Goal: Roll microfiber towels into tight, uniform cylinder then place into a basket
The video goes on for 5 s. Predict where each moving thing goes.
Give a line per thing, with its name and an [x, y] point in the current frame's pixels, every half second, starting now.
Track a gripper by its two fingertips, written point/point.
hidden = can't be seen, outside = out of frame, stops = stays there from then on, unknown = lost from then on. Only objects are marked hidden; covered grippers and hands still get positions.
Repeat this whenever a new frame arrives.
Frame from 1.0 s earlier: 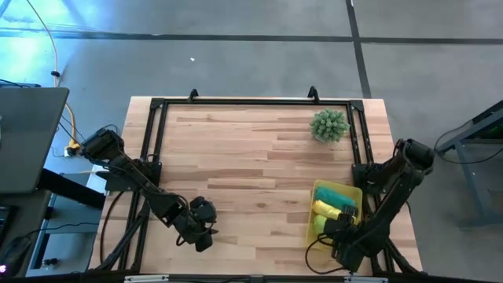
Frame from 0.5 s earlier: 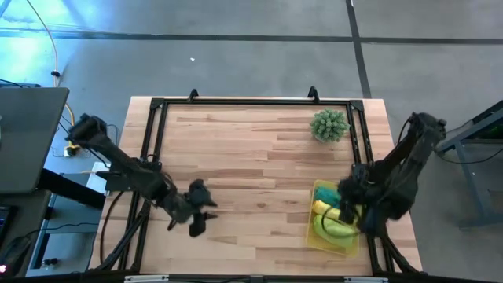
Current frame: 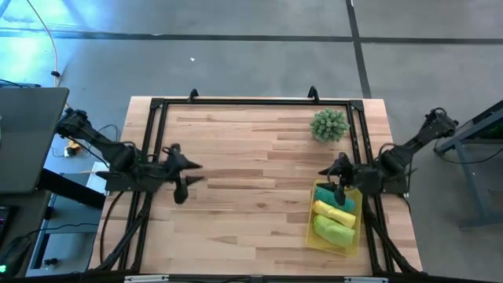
robot's left gripper: [205, 170]/[207, 180] [197, 153]/[200, 161] [198, 155]/[202, 162] [200, 157]/[204, 164] [201, 157]/[205, 165] [209, 169]/[212, 178] [215, 157]/[218, 165] [204, 142]/[208, 149] [195, 132]/[199, 137] [189, 127]/[192, 132] [187, 129]/[190, 133]
robot's right gripper: [317, 185]/[319, 174] [317, 170]/[318, 161] [316, 168]/[317, 159] [317, 162]/[317, 152] stops

